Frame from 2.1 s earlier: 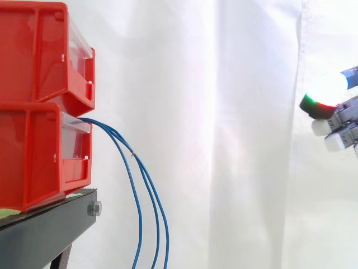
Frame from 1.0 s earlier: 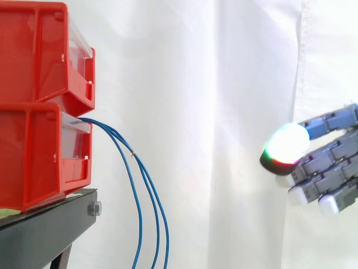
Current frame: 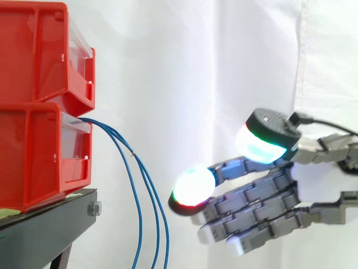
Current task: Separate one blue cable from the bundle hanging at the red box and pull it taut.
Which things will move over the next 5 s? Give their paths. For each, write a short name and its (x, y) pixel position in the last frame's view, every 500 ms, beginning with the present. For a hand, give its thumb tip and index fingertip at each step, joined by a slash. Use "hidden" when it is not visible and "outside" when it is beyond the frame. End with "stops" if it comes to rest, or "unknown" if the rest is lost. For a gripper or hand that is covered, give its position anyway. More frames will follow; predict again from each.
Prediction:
blue cable with hooked end: (147, 183) (147, 183) (147, 183) (148, 183) (150, 181) (151, 180) (155, 178) (169, 170) (176, 166) (176, 166) (189, 161)
blue cable: (149, 179) (149, 179) (149, 179) (150, 179) (150, 179) (150, 180) (153, 178) (167, 169) (173, 165) (172, 166) (183, 157)
blue cable: (132, 183) (132, 183) (132, 183) (132, 183) (131, 183) (130, 183) (131, 182) (130, 181) (122, 183) (125, 183) (126, 183)
small yellow tie: (133, 154) (133, 154) (133, 154) (133, 153) (133, 150) (132, 148) (135, 148) (142, 138) (147, 136) (148, 138) (162, 137)
five-fingered robot hand: (248, 144)/(187, 191) (224, 145)/(162, 191) (202, 144)/(140, 192) (187, 138)/(128, 192) (180, 132)/(121, 186) (177, 133)/(119, 183) (171, 141)/(121, 186) (164, 136)/(136, 173) (163, 141)/(143, 172) (167, 150)/(145, 173) (185, 145)/(168, 177)

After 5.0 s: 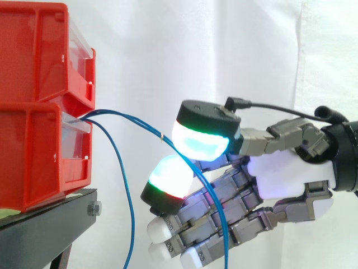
blue cable with hooked end: (189, 161) (203, 142) (205, 138) (202, 133) (200, 130) (197, 127) (206, 131) stops
blue cable: (183, 157) (198, 140) (204, 136) (195, 138) (198, 136) (201, 134) (198, 132) stops
small yellow tie: (162, 137) (163, 117) (164, 114) (169, 117) (169, 116) (170, 115) (170, 113) (171, 114) (169, 113) (164, 111) (164, 111)
five-fingered robot hand: (185, 145)/(168, 177) (186, 114)/(175, 151) (189, 117)/(176, 146) (200, 133)/(178, 147) (195, 123)/(180, 146) (190, 112)/(182, 145) (192, 115)/(183, 145) (193, 116)/(184, 144) (193, 109)/(182, 143) (190, 96)/(177, 141) (186, 103)/(177, 140)

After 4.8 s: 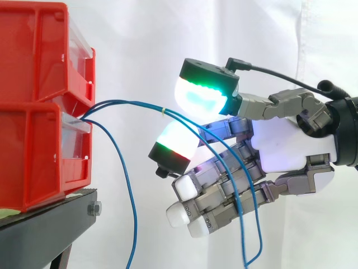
blue cable with hooked end: (206, 130) (205, 128) (206, 128) (204, 123) (204, 126) (205, 129) (205, 130) (204, 128) (204, 128) (206, 135) (207, 140)
blue cable: (195, 133) (197, 132) (197, 131) (199, 130) (197, 132) (195, 133) (194, 134) (194, 134) (193, 134) (190, 137) (196, 141)
small yellow tie: (163, 111) (165, 112) (166, 110) (170, 110) (168, 111) (166, 112) (166, 113) (169, 114) (170, 115) (165, 116) (177, 126)
five-fingered robot hand: (186, 101)/(176, 140) (186, 107)/(178, 139) (188, 93)/(178, 139) (194, 115)/(182, 138) (192, 107)/(180, 139) (189, 100)/(178, 140) (192, 103)/(178, 141) (201, 124)/(180, 141) (206, 134)/(180, 142) (190, 104)/(177, 145) (201, 118)/(192, 154)

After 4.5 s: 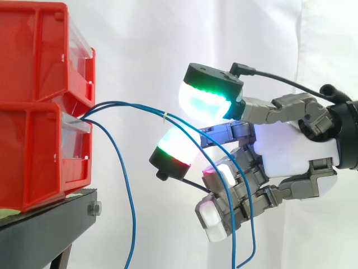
blue cable with hooked end: (206, 135) (207, 140) (208, 146) (210, 151) (221, 144) (230, 163) (230, 143) (230, 141) stops
blue cable: (190, 137) (196, 141) (202, 146) (208, 151) (156, 165) (164, 169) (147, 167) (145, 169) (142, 171) (140, 178) (140, 180)
small yellow tie: (165, 116) (177, 126) (188, 137) (200, 147) (223, 144) (246, 166) (235, 143) (232, 140) (228, 136) (201, 124) (195, 122)
five-fingered robot hand: (190, 104)/(177, 145) (201, 118)/(192, 154) (213, 132)/(207, 164) (224, 145)/(222, 174) (247, 139)/(246, 168) (265, 162)/(264, 192) (254, 141)/(249, 172) (255, 139)/(248, 172) (255, 137)/(246, 172) (255, 139)/(247, 172) (254, 140)/(246, 170)

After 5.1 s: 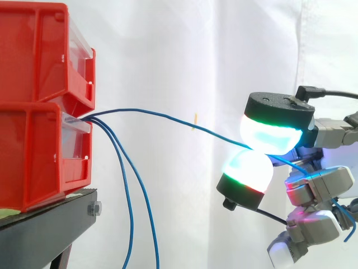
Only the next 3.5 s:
blue cable with hooked end: (229, 141) (229, 138) (229, 135) stops
small yellow tie: (195, 122) (194, 119) (193, 116) stops
five-fingered robot hand: (253, 140)/(246, 170) (253, 138)/(246, 167) (252, 135)/(245, 165) stops

